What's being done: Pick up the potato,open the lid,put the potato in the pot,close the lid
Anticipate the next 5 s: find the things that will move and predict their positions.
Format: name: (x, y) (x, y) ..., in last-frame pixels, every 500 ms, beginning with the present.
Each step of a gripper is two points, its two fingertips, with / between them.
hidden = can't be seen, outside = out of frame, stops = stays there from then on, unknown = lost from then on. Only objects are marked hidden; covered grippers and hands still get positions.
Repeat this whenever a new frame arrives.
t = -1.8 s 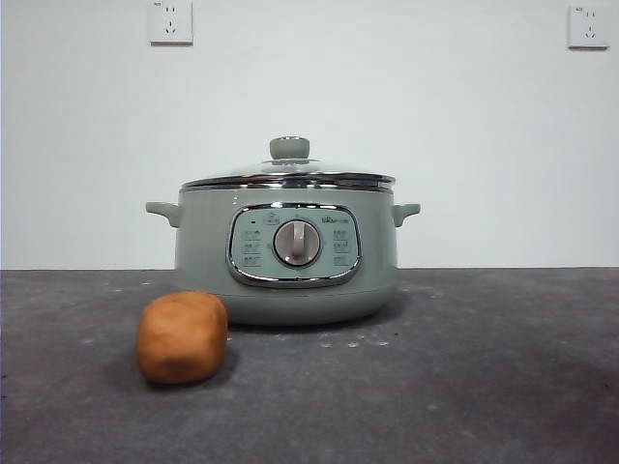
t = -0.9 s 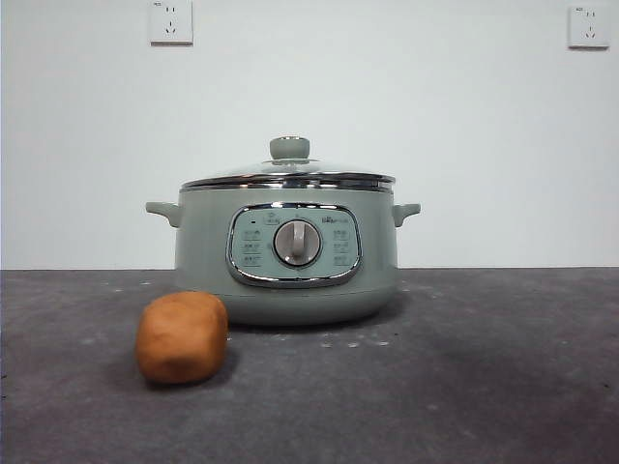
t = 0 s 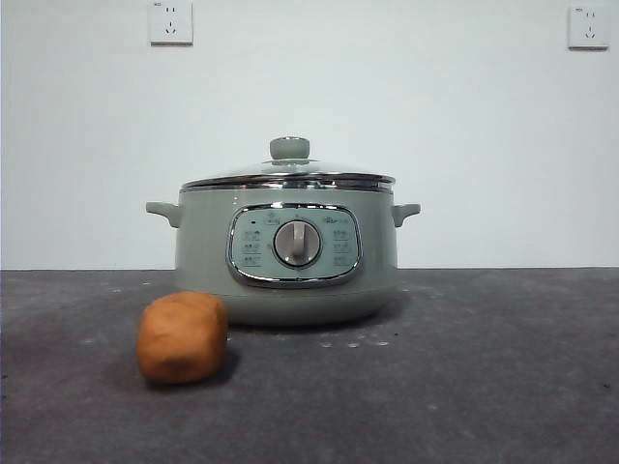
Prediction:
right gripper: outside outside outside outside (332, 10)/(421, 75) (166, 149)/(292, 220) (118, 289)/(254, 314) (128, 333)/(234, 339) outside outside outside

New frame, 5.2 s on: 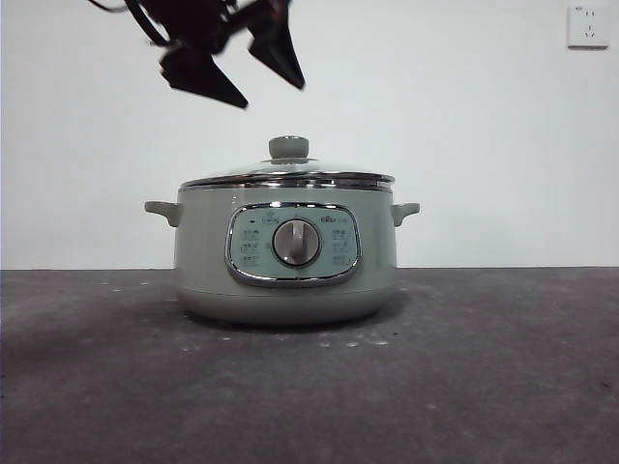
glass lid with green knob: (288, 168) (288, 168) (287, 166) (267, 116) hidden hidden hidden hidden hidden (55, 3) (169, 37)
left gripper: (247, 106)/(303, 88) (266, 161)/(325, 159) (272, 156)/(314, 154) (250, 94)/(294, 92) outside outside outside outside outside outside outside
right gripper: outside outside outside outside outside outside (245, 161)/(293, 166) (273, 229)/(324, 233) (259, 218)/(332, 225) outside outside

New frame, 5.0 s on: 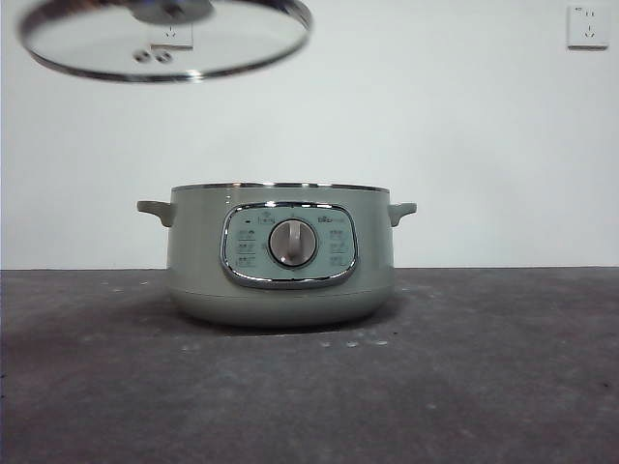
glass lid with green knob: (165, 35) (246, 78) (278, 136) (281, 162) (280, 167) stops
left gripper: outside (226, 52)/(275, 47) (262, 115)/(306, 113) (268, 146)/(310, 145) (267, 158)/(309, 157) (268, 159)/(310, 158) (268, 160)/(310, 159) (266, 159)/(313, 155) (241, 70)/(283, 56) outside outside

